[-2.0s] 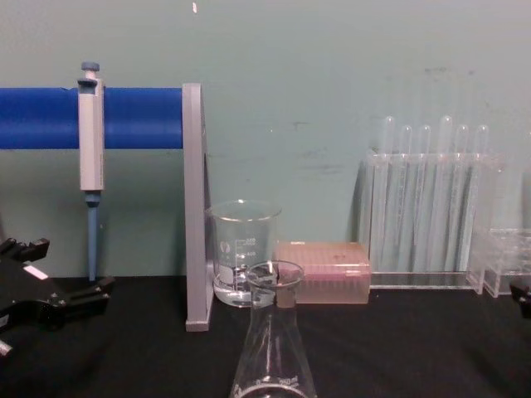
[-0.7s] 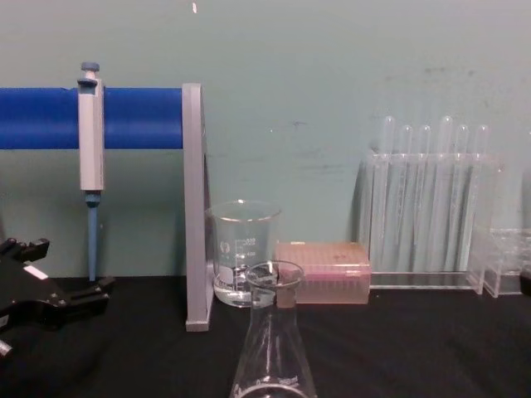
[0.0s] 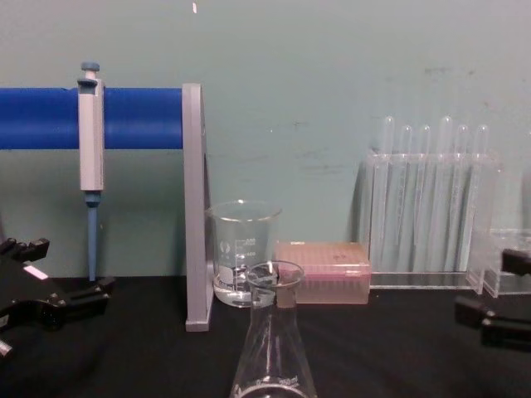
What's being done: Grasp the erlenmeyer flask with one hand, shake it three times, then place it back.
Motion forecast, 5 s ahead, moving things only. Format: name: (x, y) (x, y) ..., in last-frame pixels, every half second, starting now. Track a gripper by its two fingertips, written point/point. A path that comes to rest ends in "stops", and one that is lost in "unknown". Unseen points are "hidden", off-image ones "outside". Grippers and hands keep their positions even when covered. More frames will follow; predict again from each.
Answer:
robot's right gripper: (458, 306)/(504, 258) (403, 324)/(442, 270) (355, 316)/(393, 264) (314, 311)/(352, 261) (285, 308)/(325, 259) (257, 313)/(297, 266) (244, 318)/(284, 272) (242, 317)/(282, 272) stops

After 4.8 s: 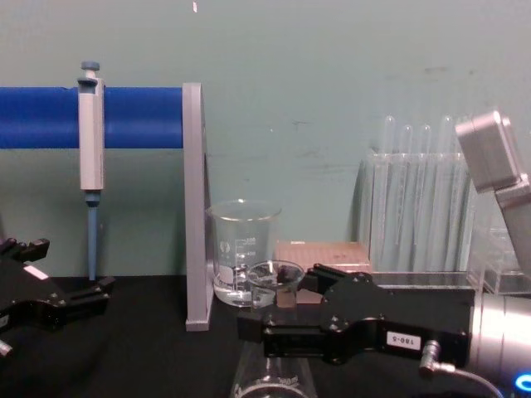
glass erlenmeyer flask: (274, 362) (274, 362) (274, 361) (273, 353) (279, 313) (314, 253) (315, 222) (255, 237) (202, 258) (338, 232) (475, 206)
robot's right gripper: (240, 318)/(280, 273) (244, 311)/(274, 278) (250, 304)/(269, 284) (250, 304)/(269, 284) (258, 233)/(278, 216) (305, 155)/(329, 144) (323, 143)/(347, 134) (229, 160)/(254, 149) (148, 179)/(176, 164) (292, 148)/(317, 139) (473, 133)/(501, 127)

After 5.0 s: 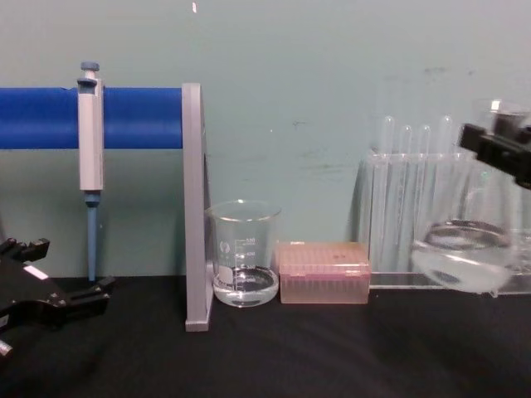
glass erlenmeyer flask: (475, 206) (473, 209) (284, 229) (250, 229) (296, 207) (451, 192) (450, 197) (361, 217) (279, 237) (276, 243) (278, 263)
robot's right gripper: (473, 133)/(501, 127) (463, 136)/(490, 130) (270, 149)/(295, 141) (182, 160)/(209, 151) (289, 125)/(314, 118) (459, 114)/(486, 109) (462, 121)/(490, 116) (321, 140)/(345, 134) (263, 158)/(287, 150) (261, 162)/(286, 155) (264, 186)/(288, 177)

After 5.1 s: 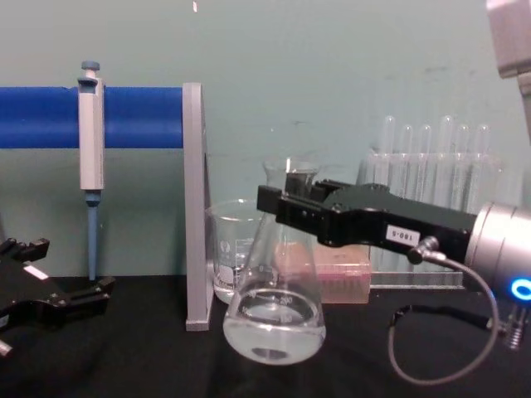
glass erlenmeyer flask: (279, 268) (281, 302) (280, 326) (280, 342) (282, 352) (282, 354) stops
robot's right gripper: (263, 194)/(287, 185) (263, 232)/(285, 221) (258, 256)/(281, 243) (257, 276)/(279, 262) (258, 289)/(280, 275) (258, 293)/(280, 279) (258, 294)/(280, 280) (258, 295)/(280, 280) (249, 305)/(290, 278) (246, 306)/(294, 274) (252, 310)/(299, 276)

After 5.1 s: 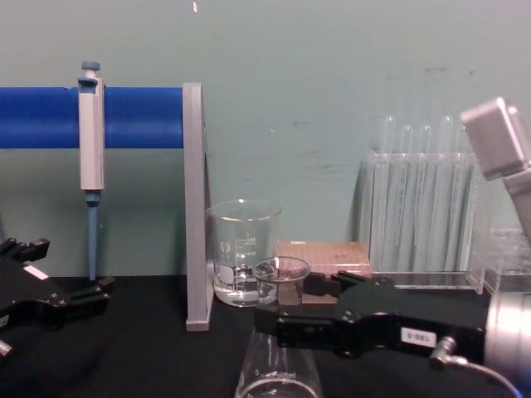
robot's right gripper: (258, 313)/(305, 279) (314, 326)/(359, 293) (405, 277)/(458, 256) (416, 271)/(471, 256) (398, 286)/(452, 271) (399, 281)/(453, 266) stops

